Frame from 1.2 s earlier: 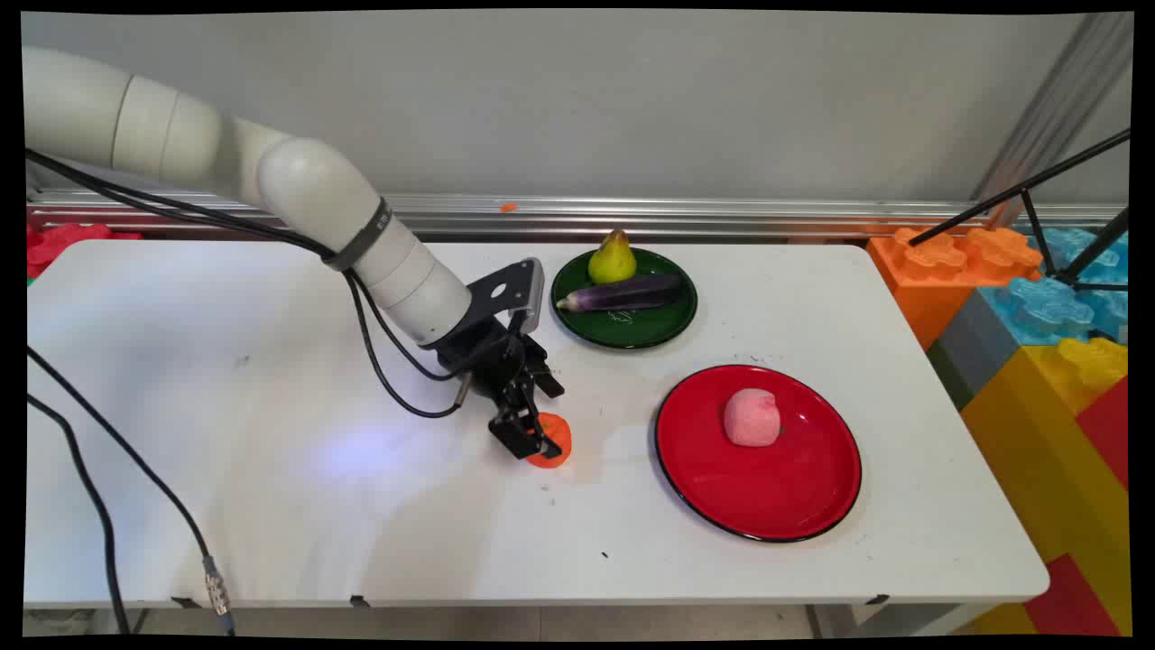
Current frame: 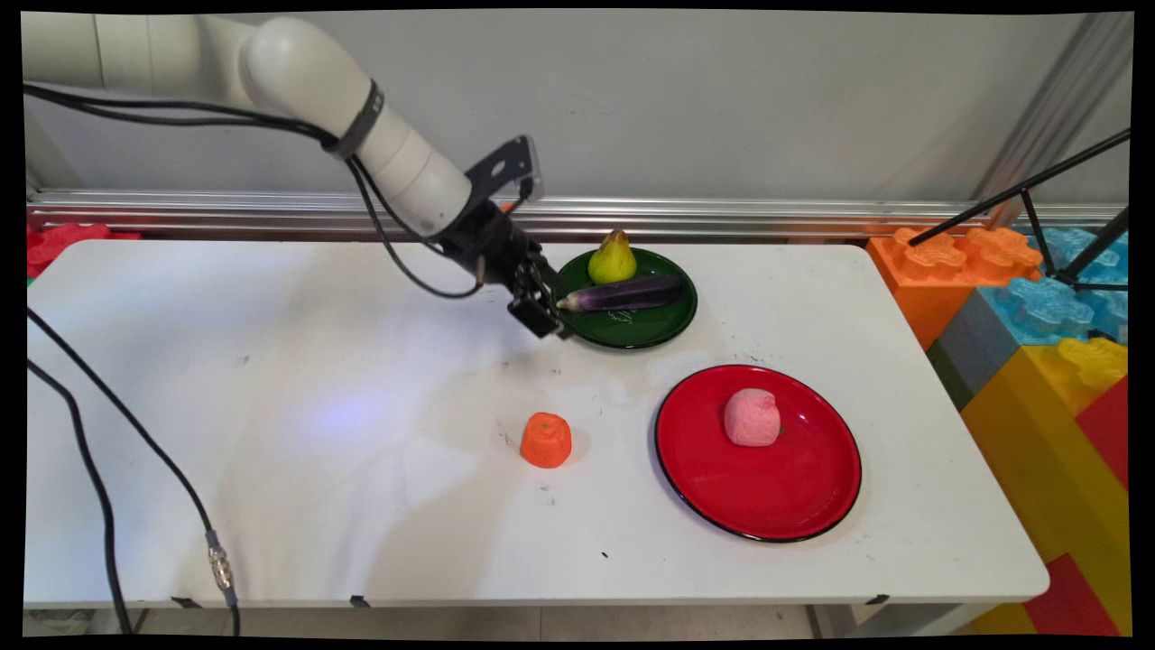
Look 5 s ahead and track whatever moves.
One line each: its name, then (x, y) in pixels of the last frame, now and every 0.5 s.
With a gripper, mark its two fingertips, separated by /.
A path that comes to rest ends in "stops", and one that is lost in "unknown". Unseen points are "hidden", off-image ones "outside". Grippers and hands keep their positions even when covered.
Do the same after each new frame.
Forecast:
purple eggplant: (624, 292) (624, 292) (624, 292) (624, 292) (624, 292) (624, 292) (629, 288) (636, 281) (643, 277) (653, 283) (628, 336)
black robot gripper: (563, 334)/(565, 292) (564, 308)/(554, 264) (569, 298)/(555, 258) (578, 302)/(569, 269) (586, 306)/(580, 278) (593, 308)/(588, 285) (599, 302)/(594, 283) (604, 292)/(600, 276) (610, 287)/(607, 272) (616, 295)/(613, 279) (589, 342)/(590, 324)

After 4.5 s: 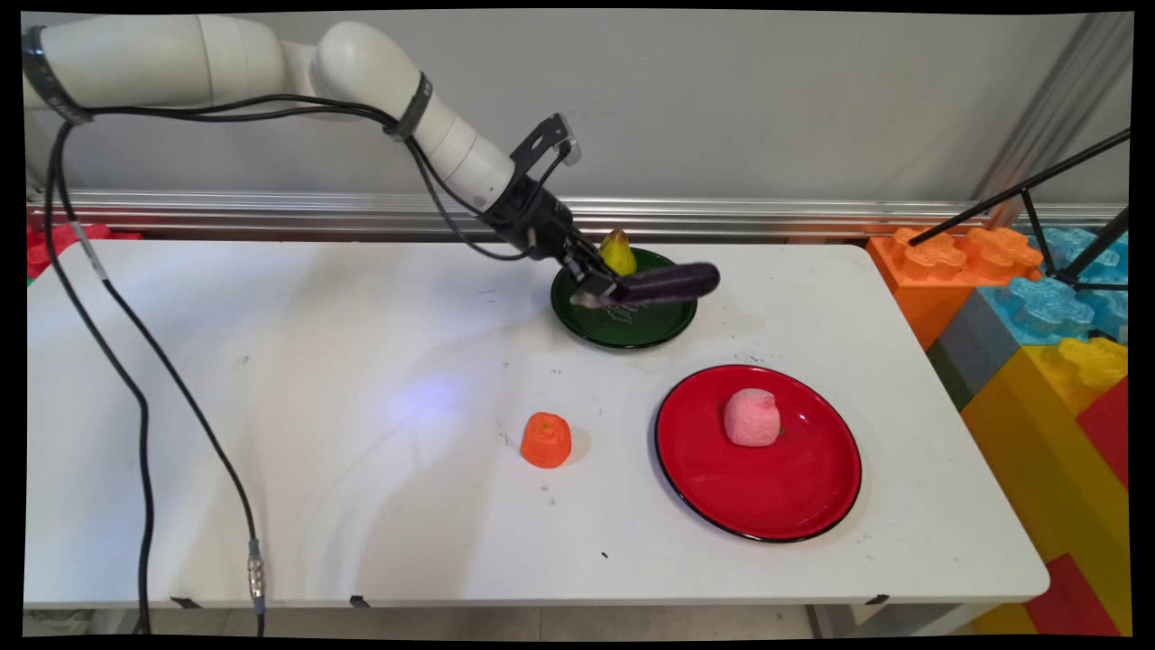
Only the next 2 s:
purple eggplant: (653, 285) (626, 339) (592, 365) (577, 374) (570, 376)
black robot gripper: (615, 298)/(612, 282) (587, 345)/(588, 327) (552, 368)/(557, 350) (538, 375)/(545, 357) (532, 377)/(540, 359)

